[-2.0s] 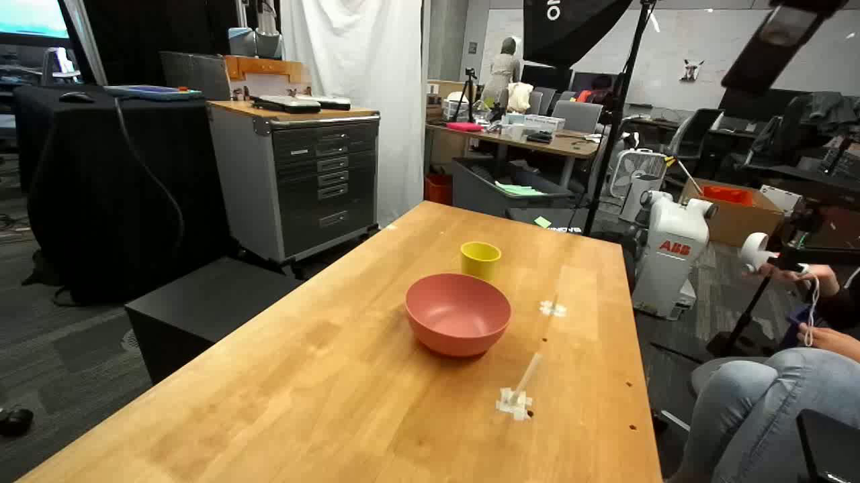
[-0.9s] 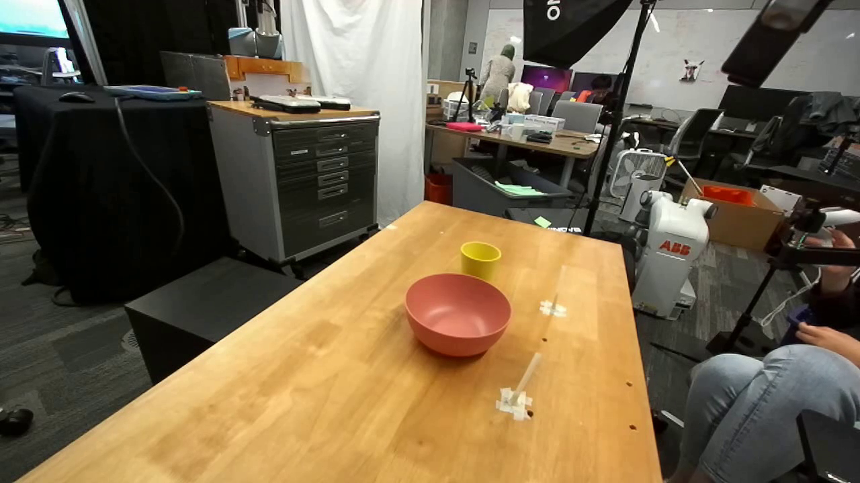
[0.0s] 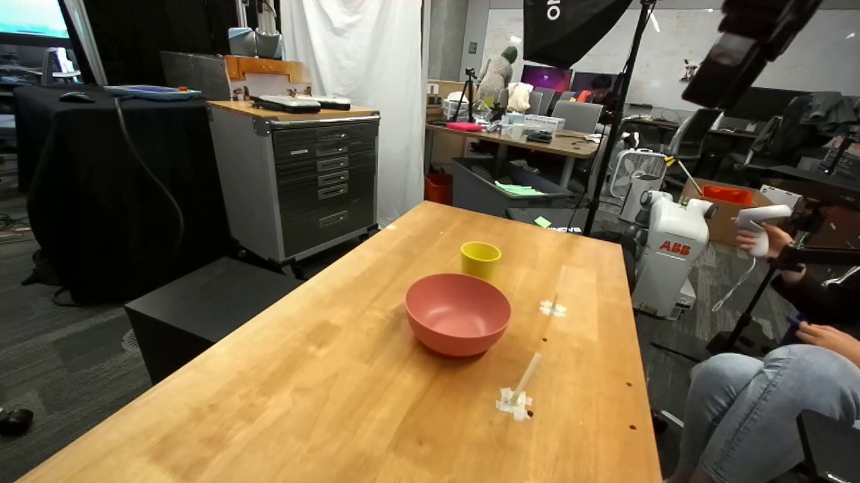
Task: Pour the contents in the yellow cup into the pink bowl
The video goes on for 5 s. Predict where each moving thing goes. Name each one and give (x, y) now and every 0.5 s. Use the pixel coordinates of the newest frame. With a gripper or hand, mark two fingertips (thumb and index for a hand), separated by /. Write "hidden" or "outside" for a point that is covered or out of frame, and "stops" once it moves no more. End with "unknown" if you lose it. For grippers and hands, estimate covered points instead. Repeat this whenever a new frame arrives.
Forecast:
human hand on the left: (757, 225)/(738, 236) (729, 222)/(711, 232) (715, 228)/(698, 237) (703, 241)/(690, 249) (694, 255)/(678, 264) (688, 267)/(672, 275) (682, 276)/(667, 284) (677, 289)/(663, 295) (671, 289)/(657, 297) (661, 292)/(647, 300) (654, 294)/(640, 302)
gripper: (717, 107)/(699, 105) (658, 107)/(618, 104) (614, 102)/(569, 98) (588, 115)/(543, 110) (580, 139)/(535, 135) (580, 171)/(536, 170) (579, 186)/(536, 185) (573, 203)/(532, 204) (565, 226)/(524, 229) (556, 231)/(515, 233) (541, 239)/(501, 242)

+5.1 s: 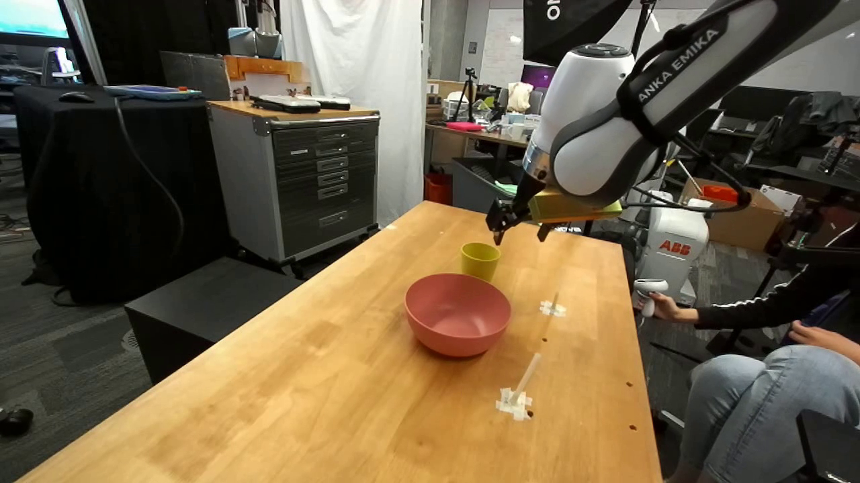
yellow cup: (480, 262) (480, 262) (480, 262) (481, 262) (489, 263) (490, 263) (489, 263) (487, 263) (490, 264) (495, 265) (500, 268)
human hand on the left: (653, 294)/(640, 302) (653, 300)/(638, 307) (654, 303)/(638, 310) (652, 299)/(637, 307) (652, 298)/(637, 307) (653, 295)/(638, 304) (659, 294)/(644, 302) (672, 306)/(656, 312) stops
gripper: (539, 240)/(499, 243) (530, 243)/(490, 247) (537, 250)/(497, 255) (531, 253)/(496, 259) (518, 258)/(506, 260) (510, 253)/(508, 253) (508, 249)/(506, 249) (504, 247)/(503, 247) (507, 248)/(505, 248) (525, 253)/(511, 256) (521, 254)/(519, 255)

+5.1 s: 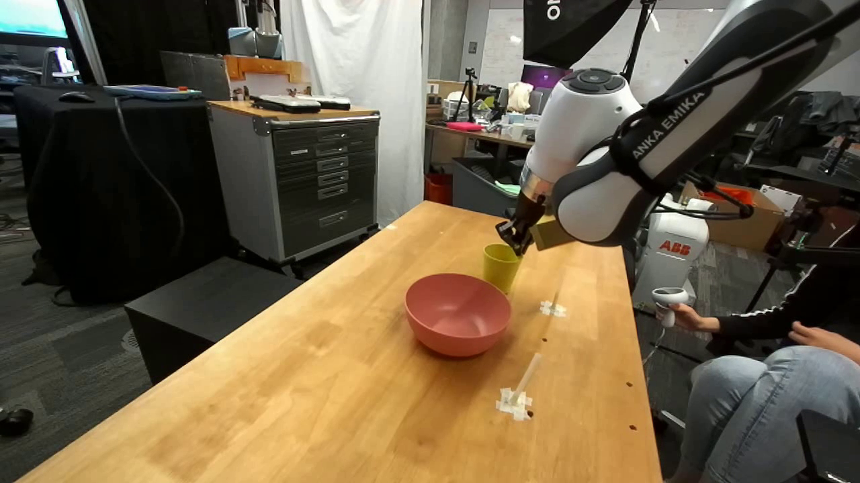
yellow cup: (501, 268) (501, 268) (501, 268) (501, 268) (508, 268) (509, 267) (507, 256) (498, 244) (489, 247) (491, 252) (502, 246)
human hand on the left: (675, 306)/(660, 313) (674, 305)/(659, 313) (673, 303)/(658, 313) (672, 304)/(657, 313) (672, 305)/(657, 313) (676, 297)/(663, 304) (683, 288)/(669, 294) (692, 289)/(675, 293) (696, 294)/(678, 299) (692, 295)/(677, 303) (685, 297)/(672, 305)
gripper: (520, 252)/(518, 253) (523, 253)/(518, 254) (538, 252)/(510, 258) (540, 254)/(515, 259) (529, 257)/(526, 258) (528, 254)/(525, 255) (527, 244)/(525, 244) (515, 224)/(513, 224) (504, 229)/(502, 230) (507, 233)/(505, 234) (517, 225)/(514, 227)

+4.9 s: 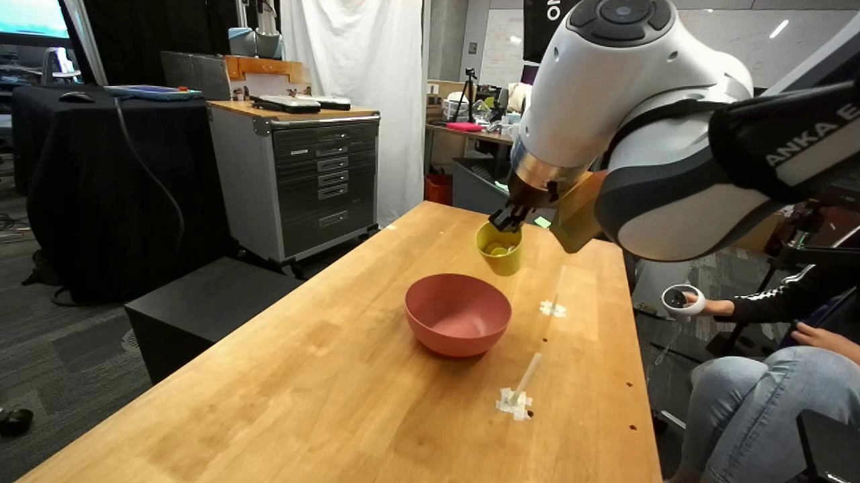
yellow cup: (499, 248) (510, 239) (519, 223) (523, 226) (524, 238) (521, 243) (524, 242) (506, 244) (473, 265) (467, 267) (472, 257)
small white and yellow pieces: (499, 252) (511, 244) (521, 230) (524, 234) (525, 246) (523, 251) (526, 250) (507, 252) (474, 275) (467, 277) (473, 267)
human hand on the left: (687, 297)/(673, 305) (683, 300)/(669, 308) (683, 308)/(670, 316) (674, 320)/(665, 329) (671, 330)/(662, 335) outside outside outside outside outside outside
human hand on the right: (798, 325)/(793, 334) (798, 325)/(793, 334) (798, 325)/(793, 334) (800, 325)/(794, 334) (800, 325)/(794, 334) outside outside outside (732, 315)/(727, 325) (732, 316)/(727, 325) outside
gripper: (514, 226)/(512, 228) (524, 218)/(522, 220) (531, 200)/(529, 203) (534, 206)/(532, 208) (534, 220)/(532, 222) (530, 224)/(528, 226) (536, 223)/(535, 226) (532, 226)/(530, 228) (519, 248)/(517, 250) (510, 251)/(508, 253) (524, 233)/(522, 235)

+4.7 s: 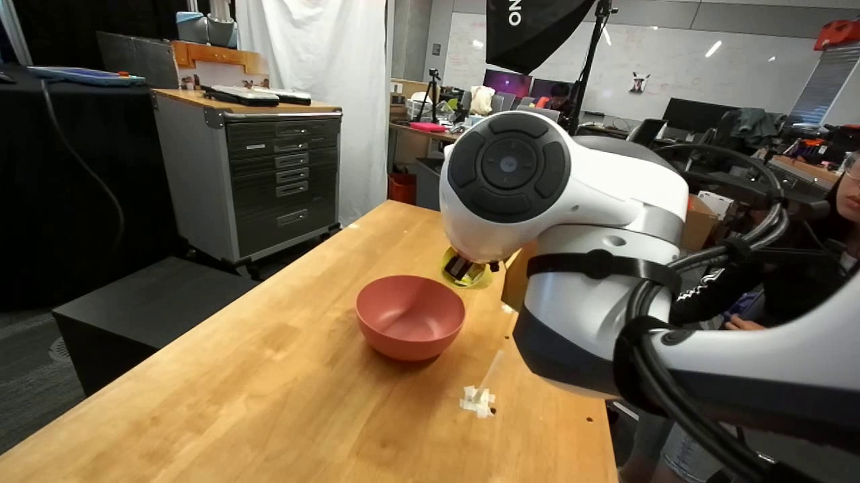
yellow cup: (468, 266) (474, 253) (480, 240) hidden hidden hidden (523, 223) (518, 217) (515, 214) (512, 210) (512, 206)
small white and yellow pieces: (468, 275) (475, 262) (483, 250) hidden hidden hidden hidden (448, 310) (451, 311) stops
human hand on the right: (732, 317)/(727, 325) outside outside outside (808, 339)/(801, 346) (808, 339)/(801, 346) (808, 339)/(801, 346) (808, 339)/(801, 346) outside outside outside
gripper: (514, 246)/(512, 249) (526, 230)/(524, 232) (518, 226)/(517, 229) (501, 223)/(500, 226) (494, 221)/(493, 224) (490, 219)/(490, 222) (482, 208)/(482, 211) (476, 205)/(476, 209) (472, 204)/(472, 207) (469, 201)/(469, 204) (464, 197)/(465, 200)

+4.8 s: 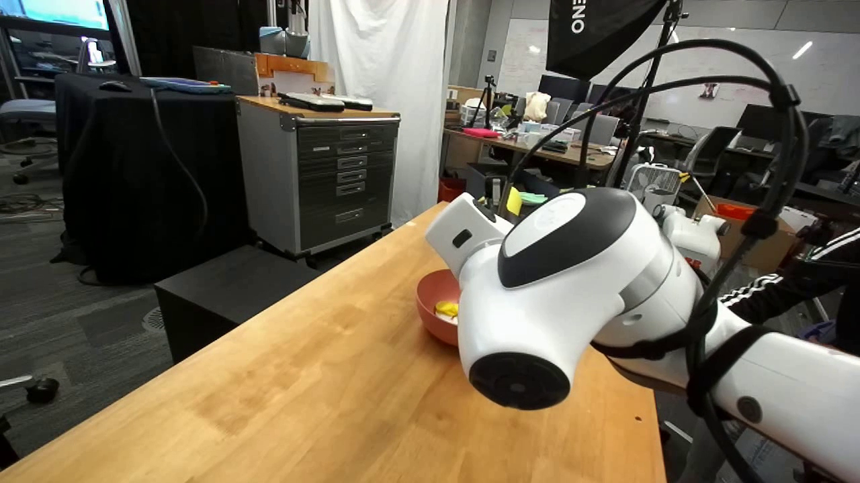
yellow cup: (511, 208) (513, 203) (515, 198) (535, 188) (567, 175) (598, 162) (614, 153) (595, 157) (573, 159) (556, 170) (553, 188)
human hand on the left: outside outside outside outside outside (689, 288)/(675, 297) (691, 286)/(676, 294) (689, 288)/(676, 295) (685, 302)/(671, 308) (682, 320)/(667, 322) (678, 332)/(663, 335)
gripper: (467, 199)/(467, 202) (461, 194)/(462, 197) (464, 188)/(464, 191) (487, 177)/(487, 180) (528, 155)/(527, 159) (581, 127)/(580, 131) (608, 110)/(606, 113) (592, 120)/(589, 122) (572, 125)/(569, 126) (554, 140)/(552, 141) (555, 168)/(553, 169)

